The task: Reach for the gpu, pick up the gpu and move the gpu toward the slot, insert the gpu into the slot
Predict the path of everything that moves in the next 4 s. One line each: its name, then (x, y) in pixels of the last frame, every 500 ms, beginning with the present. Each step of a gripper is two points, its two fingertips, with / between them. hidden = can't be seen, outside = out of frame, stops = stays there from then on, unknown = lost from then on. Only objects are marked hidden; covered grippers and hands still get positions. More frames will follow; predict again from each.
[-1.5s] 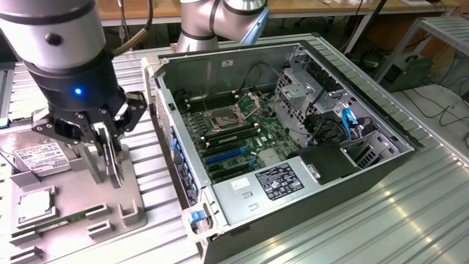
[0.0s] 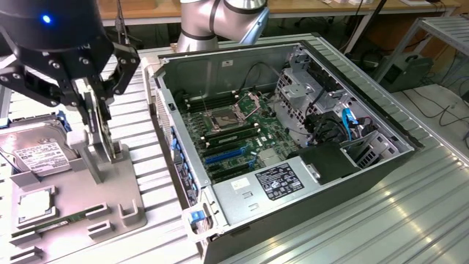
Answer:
graphics card: (99, 123) (94, 115) (98, 109) (122, 104) (147, 99) (168, 97) (184, 95) (198, 93) (212, 92)
gripper: (105, 116)/(91, 119) (101, 104)/(85, 107) (105, 100)/(90, 103) (131, 96)/(116, 99) (153, 92)/(140, 95) (171, 90)/(158, 93) (186, 88)/(174, 91) (199, 87)/(188, 89) (212, 84)/(201, 86)

